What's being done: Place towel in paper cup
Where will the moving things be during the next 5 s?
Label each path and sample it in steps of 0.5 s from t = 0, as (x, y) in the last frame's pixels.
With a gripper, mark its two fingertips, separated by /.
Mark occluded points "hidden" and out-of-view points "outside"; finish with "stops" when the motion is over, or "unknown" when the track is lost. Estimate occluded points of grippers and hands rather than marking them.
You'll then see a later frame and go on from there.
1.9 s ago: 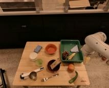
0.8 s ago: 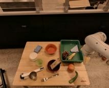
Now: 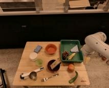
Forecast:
robot's right gripper: (85, 64)/(82, 51) (85, 64)/(82, 51) (85, 64)/(82, 51) (85, 64)/(82, 51) (85, 64)/(82, 51) (84, 63)/(81, 51) (82, 63)/(79, 50) (79, 61)/(77, 49) (78, 60)/(77, 49) (78, 58)/(77, 47) (78, 57)/(78, 46)

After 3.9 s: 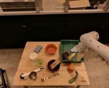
robot's right gripper: (78, 60)/(77, 49) (78, 59)/(77, 48) (78, 58)/(77, 47) (77, 56)/(77, 45) (77, 56)/(77, 45) (77, 55)/(77, 45) (77, 55)/(77, 45) (76, 55)/(77, 45) (76, 54)/(76, 44) (75, 54)/(76, 45) (75, 55)/(76, 46)

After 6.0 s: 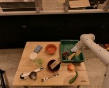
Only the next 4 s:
pale blue folded towel: (75, 49) (75, 49) (75, 49) (76, 48) (76, 48) (76, 48) (77, 47) (77, 47) (77, 47)
robot's right gripper: (76, 55)/(76, 46) (78, 55)/(76, 46) (78, 54)/(75, 45) (78, 53)/(75, 45) (78, 53)/(75, 45) (78, 52)/(76, 48) (77, 51)/(77, 50) (79, 49)/(78, 48) (79, 48)/(79, 47)

